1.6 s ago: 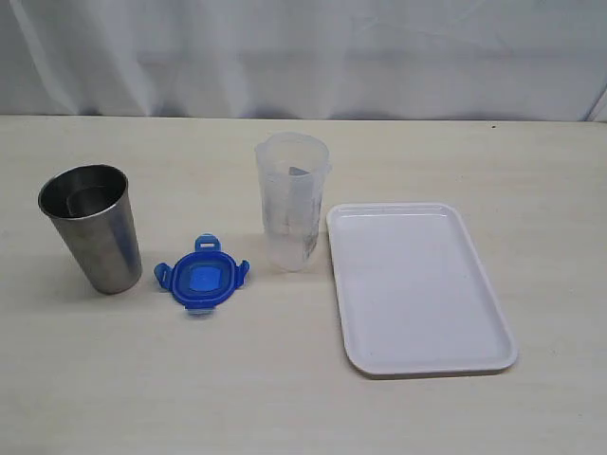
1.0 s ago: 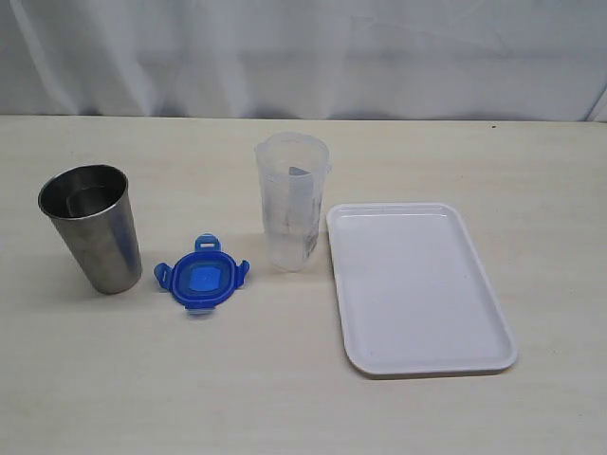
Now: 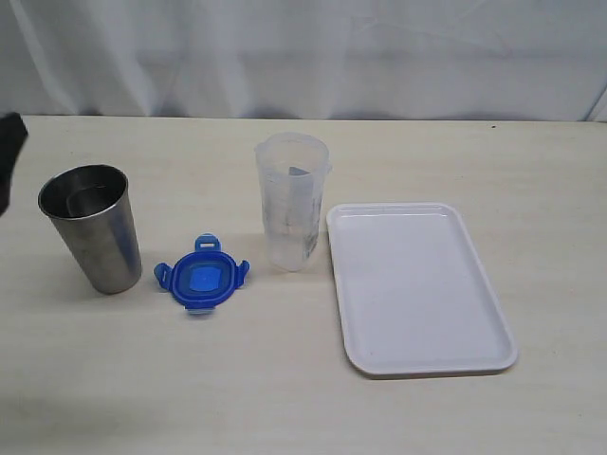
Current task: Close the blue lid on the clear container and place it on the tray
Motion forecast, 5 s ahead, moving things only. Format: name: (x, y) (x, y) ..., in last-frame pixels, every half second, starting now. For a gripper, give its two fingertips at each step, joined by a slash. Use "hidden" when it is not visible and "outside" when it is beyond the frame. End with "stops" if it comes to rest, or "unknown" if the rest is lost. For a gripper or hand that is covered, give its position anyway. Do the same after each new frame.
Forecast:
stainless steel cup: (95, 227) (95, 227) (95, 227) (95, 227) (95, 227) (95, 227) (95, 227) (95, 227) (96, 226) (99, 222) (103, 215)
robot's left gripper: outside/(23, 129) (9, 183)/(98, 207) (44, 212)/(123, 237) (51, 219)/(127, 244) (63, 187)/(138, 215) (75, 215)/(145, 240) (76, 206)/(146, 231) (78, 201)/(148, 224) (79, 195)/(148, 217) (93, 199)/(145, 217) (94, 196)/(146, 210)

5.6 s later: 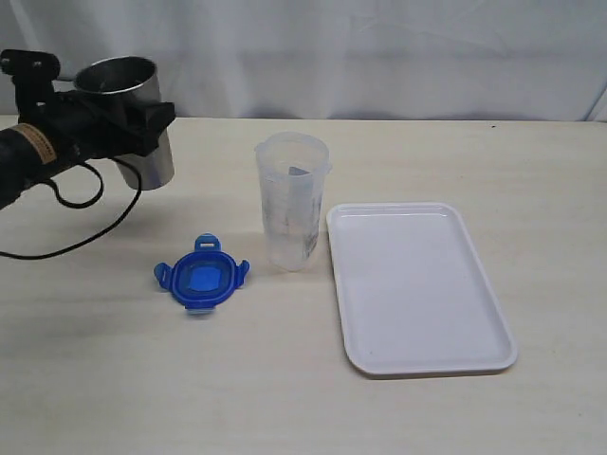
stainless steel cup: (128, 121) (207, 75) (247, 73) (256, 86) (259, 87) (261, 83) (265, 81) (265, 80) (265, 79) (261, 78) (252, 76)
robot's left gripper: (126, 98)/(175, 109) (204, 45)/(255, 65) (243, 44)/(292, 75) (255, 65)/(298, 105) (259, 62)/(300, 107) (265, 54)/(302, 107) (266, 52)/(301, 108) (267, 51)/(301, 108) (269, 50)/(300, 109) (264, 47)/(295, 107) (265, 45)/(294, 107)

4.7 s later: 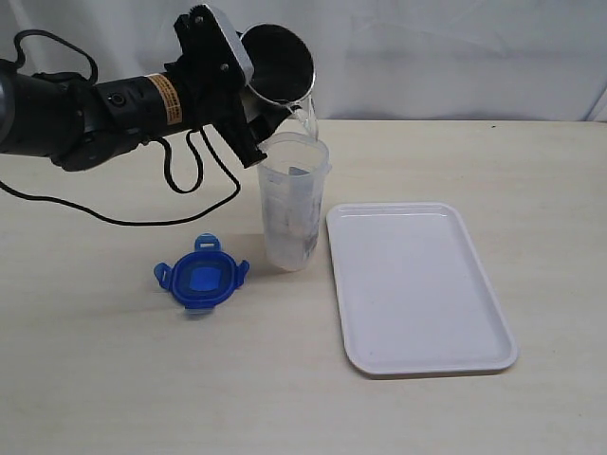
stainless steel cup: (260, 78) (248, 75) (244, 74) (244, 74) (244, 75) (244, 77) (244, 77) (242, 78) (234, 82) (190, 96) (159, 112)
robot's left gripper: (265, 46)/(295, 107) (254, 42)/(283, 103) (248, 42)/(278, 102) (249, 41)/(277, 103) (250, 40)/(275, 104) (251, 41)/(272, 106) (251, 40)/(272, 106) (253, 40)/(271, 107) (239, 53)/(273, 107) (155, 54)/(204, 70) (152, 101)/(195, 110)

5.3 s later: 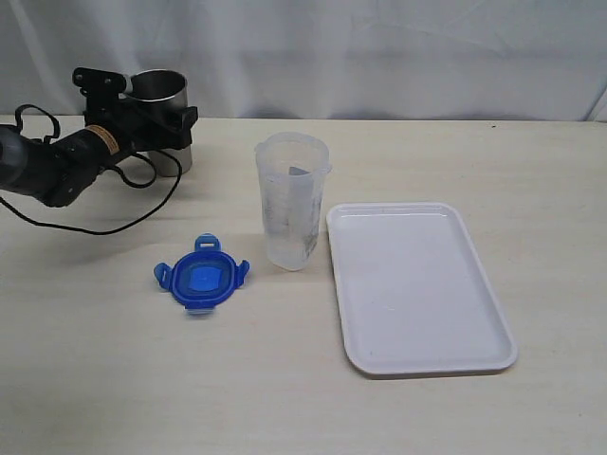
robot's left gripper: (152, 101)/(195, 111) (154, 100)/(198, 112) (152, 101)/(199, 114) (149, 120)/(196, 133) (128, 135)/(178, 146) (75, 142)/(136, 149) (9, 151)/(43, 154) (44, 224)/(76, 221) (142, 268)/(168, 267) (148, 277)/(182, 277) (157, 278)/(178, 278)

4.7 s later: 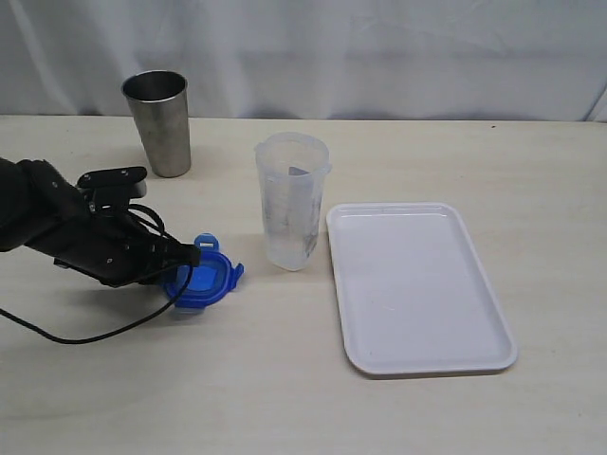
blue lid with tabs: (199, 276) (204, 279) (206, 282) (204, 281) (198, 279) (193, 277) (174, 245) (168, 185) (168, 67) (285, 43) (311, 77)
robot's left gripper: (153, 275)/(175, 275) (159, 277)/(181, 277) (155, 266)/(176, 267) (155, 267)/(176, 269) (155, 280)/(175, 281) (161, 280)/(170, 280) (161, 226)/(162, 226) (153, 156)/(154, 156) (156, 38)/(157, 39) (268, 23)/(269, 24) (302, 66)/(302, 67)

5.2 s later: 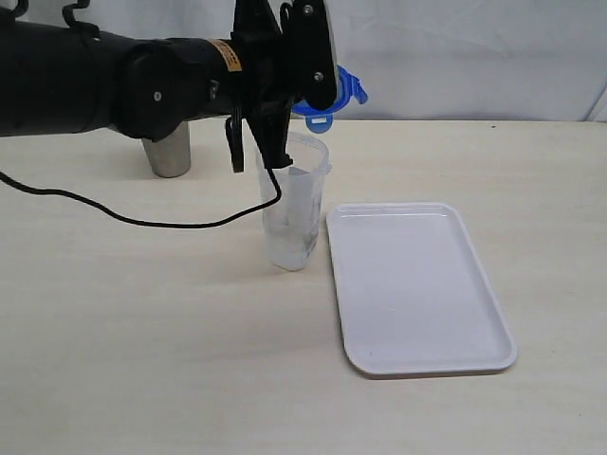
blue lid with tabs: (321, 90) (306, 69) (295, 55) (295, 72) (295, 88) (299, 100) (309, 105) (284, 130) (295, 105) (303, 106) (295, 118)
robot's left gripper: (317, 71)/(317, 72) (313, 50)/(313, 52) (276, 25)/(276, 26) (256, 37)/(257, 38) (288, 63)/(289, 64) (298, 80)/(298, 81) (307, 82)/(307, 84) (281, 101)/(281, 102) (288, 81)/(288, 82) (298, 84)/(298, 85) (291, 99)/(292, 101)

